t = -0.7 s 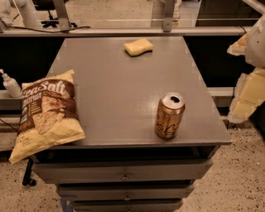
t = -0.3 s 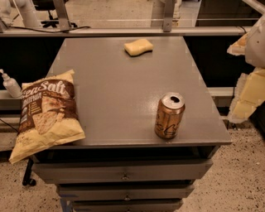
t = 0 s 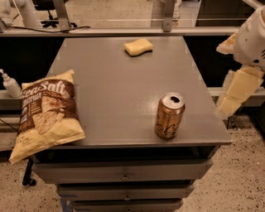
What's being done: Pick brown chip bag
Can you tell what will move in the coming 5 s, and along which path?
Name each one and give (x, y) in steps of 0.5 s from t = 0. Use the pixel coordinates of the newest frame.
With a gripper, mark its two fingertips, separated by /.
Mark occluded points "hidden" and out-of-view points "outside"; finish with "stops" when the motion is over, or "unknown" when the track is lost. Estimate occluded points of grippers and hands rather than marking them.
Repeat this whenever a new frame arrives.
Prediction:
robot gripper with yellow fingers: (220, 115)/(218, 50) (171, 93)/(178, 40) (142, 85)/(155, 39) (122, 85)/(141, 43) (103, 84)/(127, 46) (89, 90)/(114, 53) (76, 96)/(101, 60) (67, 95)/(91, 66) (57, 91)/(79, 76) (40, 93)/(61, 88) (33, 98)/(51, 95)

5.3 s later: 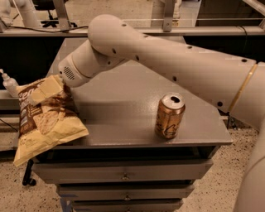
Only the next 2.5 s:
brown chip bag: (48, 116) (47, 116) (48, 113) (68, 94) (89, 76) (103, 64)
robot gripper with yellow fingers: (31, 101)/(46, 99) (39, 101)/(46, 101) (45, 100)/(48, 100) (65, 79)/(68, 80) (85, 59)/(88, 59) (98, 45)/(101, 46)

